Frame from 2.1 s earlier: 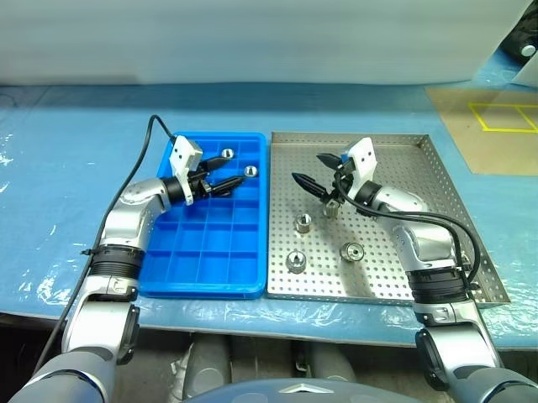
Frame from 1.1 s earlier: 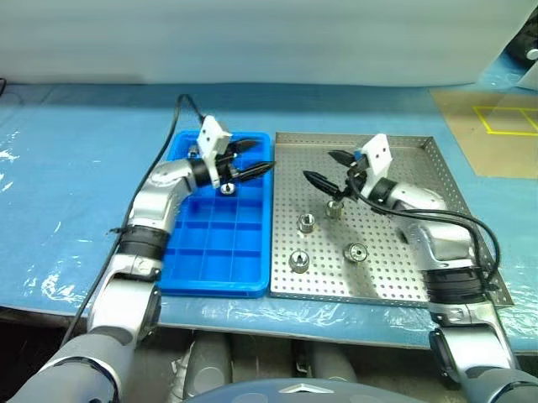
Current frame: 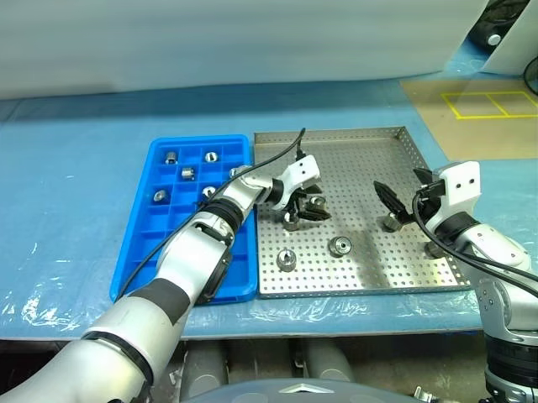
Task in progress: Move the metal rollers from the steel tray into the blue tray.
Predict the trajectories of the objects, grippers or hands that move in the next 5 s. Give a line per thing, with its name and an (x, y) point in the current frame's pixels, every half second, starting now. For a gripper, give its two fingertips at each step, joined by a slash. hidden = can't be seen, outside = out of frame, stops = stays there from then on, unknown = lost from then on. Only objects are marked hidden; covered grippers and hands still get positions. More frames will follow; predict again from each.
metal roller: (317, 205) (313, 204) (316, 197) (320, 167) (258, 171) (183, 191) (163, 221) (178, 212) (184, 218) (189, 222) hidden
metal roller: (291, 222) (288, 222) (288, 224) (288, 225) (293, 227) (313, 230) (324, 232) (324, 233) (323, 231) (318, 229) (299, 226)
metal roller: (340, 246) (337, 245) (337, 245) (338, 245) (344, 249) (362, 258) (369, 265) (370, 265) (369, 264) (365, 260) (348, 250)
metal roller: (287, 259) (284, 259) (284, 259) (285, 260) (290, 262) (306, 264) (315, 266) (314, 266) (313, 265) (309, 264) (293, 260)
metal roller: (393, 222) (390, 219) (390, 219) (391, 220) (393, 222) hidden (438, 250) (439, 250) (438, 250) (430, 246) (401, 228)
metal roller: (435, 249) (433, 245) (433, 245) (434, 245) hidden (470, 272) (483, 286) (483, 287) (482, 286) (481, 285) hidden
left gripper: (323, 191)/(331, 217) (320, 200)/(327, 219) (323, 192)/(328, 206) (326, 158)/(335, 175) (262, 160)/(271, 180) (184, 182)/(196, 197) (165, 213)/(178, 224) (180, 204)/(192, 217) (207, 185)/(220, 204) (244, 174)/(257, 198) (309, 193)/(315, 219)
right gripper: (414, 170)/(373, 181) (425, 164)/(383, 175) (424, 163)/(381, 174) (403, 158)/(364, 170) (352, 152)/(323, 168) (267, 159)/(255, 188) (231, 180)/(227, 214) (234, 186)/(229, 219) (244, 181)/(236, 212) (269, 174)/(257, 203) (350, 171)/(323, 192)

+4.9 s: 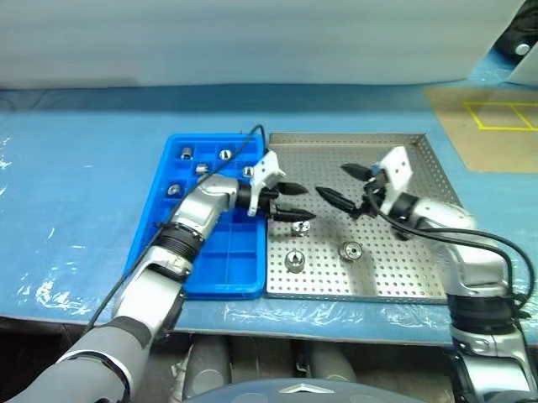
metal roller: hidden (151, 241) hidden hidden hidden hidden hidden (176, 231) (182, 227) (187, 225) (182, 227)
metal roller: (301, 227) (289, 225) (290, 225) (288, 225) (285, 224) (289, 217) (282, 187) (226, 191) (205, 196) (216, 201) hidden
metal roller: (351, 251) (339, 244) (340, 245) (339, 245) (335, 244) (336, 244) (338, 245) (361, 256) (367, 259) (369, 259) (365, 256)
metal roller: (294, 261) (286, 258) (287, 259) (286, 259) (283, 259) (283, 259) (284, 259) (303, 263) stops
metal roller: (403, 230) (393, 220) (393, 221) (392, 220) (388, 218) (389, 218) hidden hidden hidden hidden hidden
left gripper: (308, 191)/(316, 217) (310, 203)/(313, 230) (303, 205)/(298, 234) (303, 214)/(294, 241) (297, 220)/(291, 240) (302, 213)/(298, 230) (295, 181)/(292, 199) (238, 182)/(237, 200) (213, 186)/(220, 200) (215, 186)/(226, 205) (231, 190)/(239, 213)
right gripper: (340, 166)/(315, 187) (388, 192)/(356, 210) (386, 190)/(353, 207) (385, 189)/(352, 204) (388, 187)/(353, 201) (385, 183)/(350, 196) (352, 169)/(325, 191) (281, 171)/(270, 201) (263, 174)/(256, 206) (271, 177)/(261, 208) (283, 188)/(273, 218)

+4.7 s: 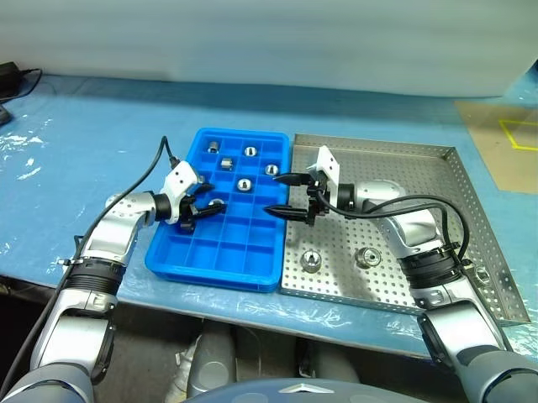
metal roller: (187, 225) (178, 228) (170, 231) hidden hidden hidden (151, 246) (149, 251) (146, 254) hidden (176, 235)
metal roller: (216, 206) hidden hidden hidden hidden hidden (180, 220) (177, 222) (174, 224) hidden (204, 211)
metal roller: (368, 258) (362, 255) (356, 253) hidden hidden (343, 247) (337, 244) (331, 241) (327, 239) (311, 202) (256, 178)
metal roller: (310, 260) (305, 260) (299, 260) (299, 261) (295, 260) (290, 259) (285, 259) (283, 259) (281, 259) (280, 260) (295, 262)
metal roller: hidden hidden hidden hidden hidden (398, 223) (391, 219) (387, 216) (383, 213) (382, 212) hidden
metal roller: (477, 276) hidden hidden hidden hidden hidden hidden (431, 238) (428, 234) hidden hidden
left gripper: (215, 186)/(226, 207) (242, 193)/(248, 216) (269, 199)/(271, 225) (261, 223)/(259, 249) (295, 221)/(290, 247) (330, 220)/(325, 246) (345, 225)/(343, 251) (343, 233)/(346, 257) (341, 235)/(343, 256) (330, 196)/(331, 217) (278, 169)/(279, 190)
right gripper: (272, 178)/(262, 208) (291, 195)/(280, 225) (309, 212)/(297, 242) (302, 223)/(292, 256) (340, 224)/(323, 253) (378, 227)/(352, 249) (396, 235)/(365, 254) (403, 239)/(369, 256) (404, 235)/(370, 253) (385, 211)/(355, 232) (340, 188)/(320, 213)

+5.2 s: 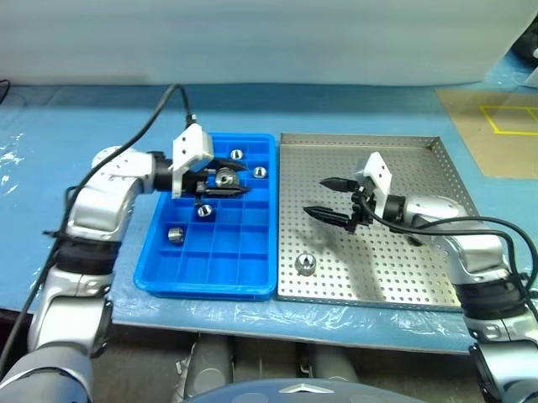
metal roller: (176, 235) (181, 230) (183, 229) (181, 230) (173, 233) (171, 235) hidden hidden (171, 234) (181, 230) (189, 225)
metal roller: (204, 211) (210, 209) (213, 207) hidden hidden hidden hidden hidden (201, 211) (209, 208) (218, 205)
metal roller: (226, 179) (207, 223) (194, 253) (194, 262) (190, 270) (188, 271) (189, 269) (189, 270) (187, 270) (195, 267) (202, 263)
metal roller: (305, 264) (309, 265) (310, 264) (309, 264) (303, 263) (300, 262) (302, 262) (302, 255) (303, 224) (247, 209) (235, 225)
metal roller: hidden hidden hidden hidden (418, 233) (416, 232) (418, 233) (418, 233) hidden (429, 243) (437, 248)
metal roller: hidden hidden hidden hidden hidden hidden hidden hidden hidden (474, 276) (481, 284)
left gripper: (249, 168)/(250, 190) (227, 213)/(231, 232) (217, 236)/(223, 256) (242, 213)/(247, 242) (266, 207)/(266, 243) (263, 216)/(263, 251) (254, 221)/(254, 256) (247, 217)/(249, 251) (223, 187)/(228, 219) (187, 193)/(196, 224) (177, 199)/(189, 232)
right gripper: (319, 182)/(303, 208) (302, 182)/(290, 210) (294, 186)/(285, 216) (307, 205)/(298, 236) (318, 231)/(310, 264) (313, 237)/(304, 266) (300, 246)/(294, 276) (298, 245)/(294, 265) (298, 215)/(293, 233) (246, 201)/(240, 220) (233, 216)/(229, 236)

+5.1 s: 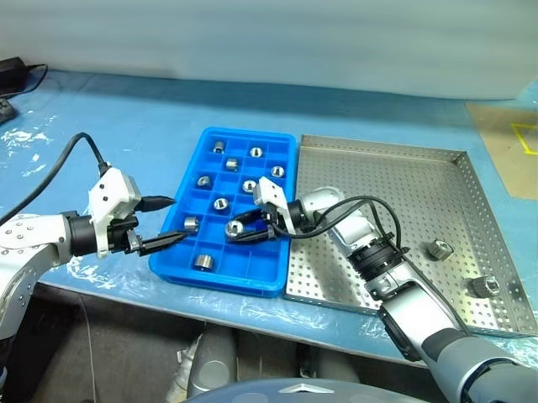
metal roller: (191, 224) (192, 224) (168, 236) (152, 244) (152, 245) (153, 243) hidden (157, 243) (175, 232) (189, 224) (187, 226)
metal roller: (220, 204) (221, 204) hidden hidden hidden hidden hidden (185, 217) (207, 209) (219, 205) (217, 206)
metal roller: (203, 262) (204, 261) hidden hidden hidden hidden (174, 282) (176, 281) (192, 269) (202, 263) (201, 264)
metal roller: (235, 229) (238, 237) hidden hidden hidden (205, 249) (205, 249) (207, 249) (225, 243) (235, 238) (234, 239)
metal roller: (440, 249) (440, 250) (412, 232) (390, 219) (389, 216) (389, 215) (386, 213) (321, 191) (263, 194) (266, 209) (269, 210)
metal roller: (483, 286) (483, 285) (457, 262) (437, 246) hidden hidden hidden hidden (469, 271) (482, 284) hidden
left gripper: (176, 201)/(189, 233) (214, 187)/(223, 220) (292, 190)/(296, 222) (339, 197)/(336, 229) (330, 201)/(328, 233) (318, 204)/(316, 236) (297, 210)/(293, 244) (258, 193)/(257, 226) (198, 193)/(205, 228) (195, 200)/(208, 233) (244, 189)/(250, 221)
right gripper: (232, 220)/(229, 240) (258, 183)/(256, 212) (361, 187)/(340, 206) (424, 203)/(392, 213) (417, 211)/(386, 217) (404, 204)/(375, 211) (397, 205)/(371, 211) (322, 182)/(305, 197) (261, 186)/(254, 205) (256, 192)/(251, 220) (313, 164)/(296, 189)

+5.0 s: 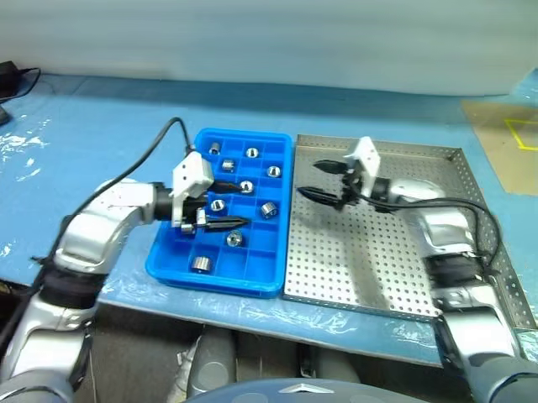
metal roller: (187, 226) hidden hidden hidden hidden hidden hidden (160, 243) hidden (192, 224) (192, 226)
metal roller: (217, 206) hidden hidden hidden hidden hidden (184, 218) hidden (205, 210) (221, 205) (221, 205)
metal roller: (201, 264) hidden hidden hidden (178, 281) (177, 282) (175, 284) (178, 280) (192, 271) (204, 262) (204, 262)
metal roller: (234, 239) (217, 245) (203, 249) (205, 249) (209, 249) (208, 249) (206, 250) (210, 249) (225, 243) (238, 238) (237, 238)
metal roller: (269, 210) (249, 212) (233, 214) hidden hidden hidden hidden (243, 213) (258, 212) (272, 210) (272, 210)
metal roller: hidden hidden (436, 243) (441, 246) (445, 248) (435, 247) (403, 213) (326, 197) (280, 222) (266, 253) (261, 266)
left gripper: (244, 189)/(250, 221) (288, 195)/(289, 228) (311, 203)/(307, 237) (313, 207)/(310, 240) (310, 207)/(308, 241) (307, 207)/(305, 241) (293, 201)/(292, 234) (247, 195)/(245, 229) (218, 216)/(220, 253) (209, 228)/(218, 268) (216, 221)/(224, 259)
right gripper: (313, 164)/(296, 189) (389, 194)/(362, 209) (440, 223)/(405, 231) (452, 231)/(418, 240) (449, 237)/(420, 247) (440, 235)/(427, 242) (405, 203)/(394, 210) (326, 185)/(320, 195) (276, 211)/(275, 223) (256, 247)/(260, 258) (260, 244)/(266, 262)

